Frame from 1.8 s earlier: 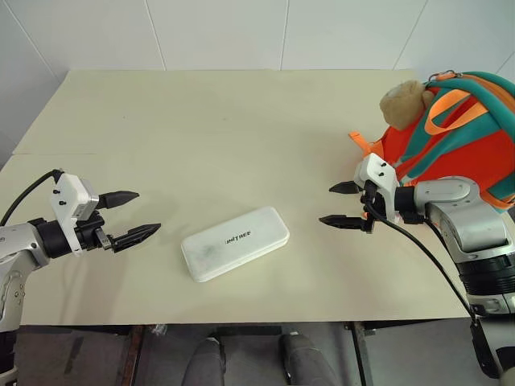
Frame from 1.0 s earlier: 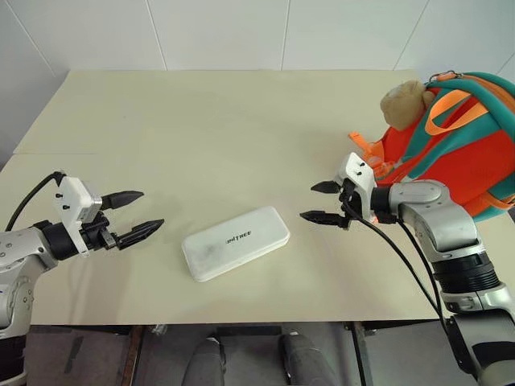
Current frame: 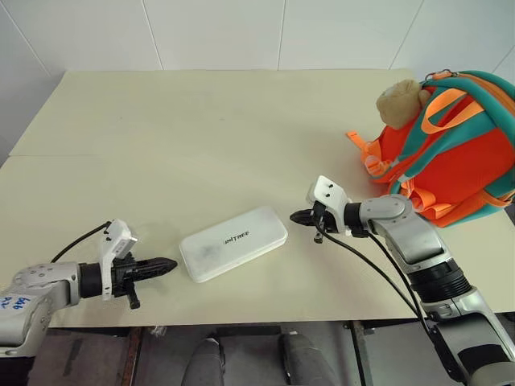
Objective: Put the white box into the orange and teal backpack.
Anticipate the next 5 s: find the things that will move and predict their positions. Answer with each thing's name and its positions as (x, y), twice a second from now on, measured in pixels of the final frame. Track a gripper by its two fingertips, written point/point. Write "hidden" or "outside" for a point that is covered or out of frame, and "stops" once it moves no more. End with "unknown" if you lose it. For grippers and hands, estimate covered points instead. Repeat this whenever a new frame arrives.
white box: (235, 244) (230, 246) (228, 248) (229, 249) (232, 249) (237, 254) (239, 260) stops
left gripper: (176, 262)/(177, 265) (184, 258)/(185, 261) (184, 256)/(184, 259) (175, 259)/(175, 262) (178, 260)/(178, 262) (183, 261)/(183, 264) (176, 258)/(176, 260) (159, 252)/(169, 259) (163, 254)/(174, 254) (180, 257)/(190, 250) (195, 257)/(208, 250)
right gripper: (291, 216)/(290, 218) (287, 236)/(287, 238) (291, 249)/(291, 251) (297, 244)/(297, 246) (290, 244)/(290, 246) (292, 259)/(292, 262) (305, 258)/(304, 260) (317, 236)/(314, 256) (317, 227)/(313, 259) (310, 230)/(306, 262) (302, 232)/(297, 263)

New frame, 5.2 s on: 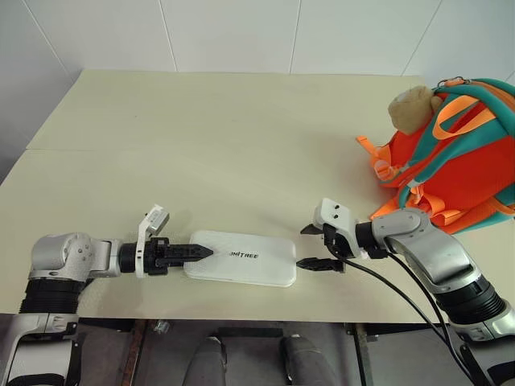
white box: (241, 258) (241, 257) (240, 252) (241, 207) (241, 183) (202, 162) (163, 150) (159, 141) (155, 124) hidden hidden
orange and teal backpack: (455, 150) (455, 150) (455, 150) (455, 150) (453, 148) (392, 147) (327, 154) (317, 177) (318, 175) (320, 172) (320, 170)
tan plush keychain: (405, 105) (405, 105) (405, 105) (405, 105) (409, 98) (330, 102) (249, 140) (245, 181) (248, 178) (249, 176) (246, 173)
left gripper: (200, 258)/(214, 253) (201, 258)/(214, 253) (200, 253)/(213, 248) (204, 213)/(216, 207) (204, 194)/(213, 187) (171, 175)/(179, 167) (136, 163)/(143, 155) (131, 157)/(138, 148) (115, 151)/(123, 141) (153, 157)/(159, 153) (211, 155)/(213, 158)
right gripper: (300, 232)/(295, 264) (309, 225)/(302, 255) (383, 199)/(362, 221) (434, 165)/(397, 172) (409, 140)/(387, 138) (332, 136)/(317, 130) (275, 167)/(265, 165) (287, 218)/(279, 222) (294, 218)/(286, 222) (293, 216)/(286, 219) (291, 215)/(283, 218)

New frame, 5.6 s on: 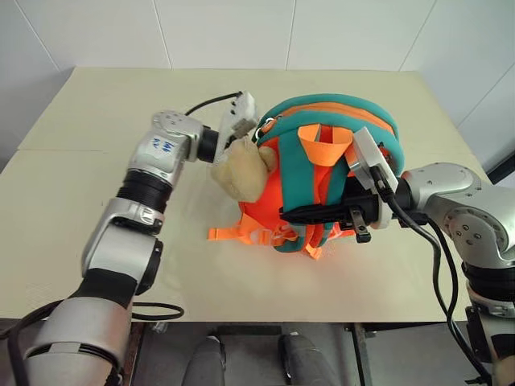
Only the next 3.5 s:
tan plush keychain: (242, 170) (240, 171) (249, 167) (238, 161) (210, 168) (212, 200) (211, 191) (224, 191)
left gripper: (280, 153)/(278, 164) (235, 147)/(236, 178) (227, 155)/(235, 184) (228, 155)/(238, 171) (200, 162)/(208, 174) (206, 192)/(211, 204) (193, 181)/(200, 198) (133, 168)/(144, 197)
right gripper: (288, 213)/(280, 216) (286, 213)/(278, 215) (285, 212)/(276, 214) (281, 211)/(273, 213) (280, 211)/(272, 214) (285, 211)/(273, 216) (329, 211)/(306, 232) (427, 194)/(411, 228)

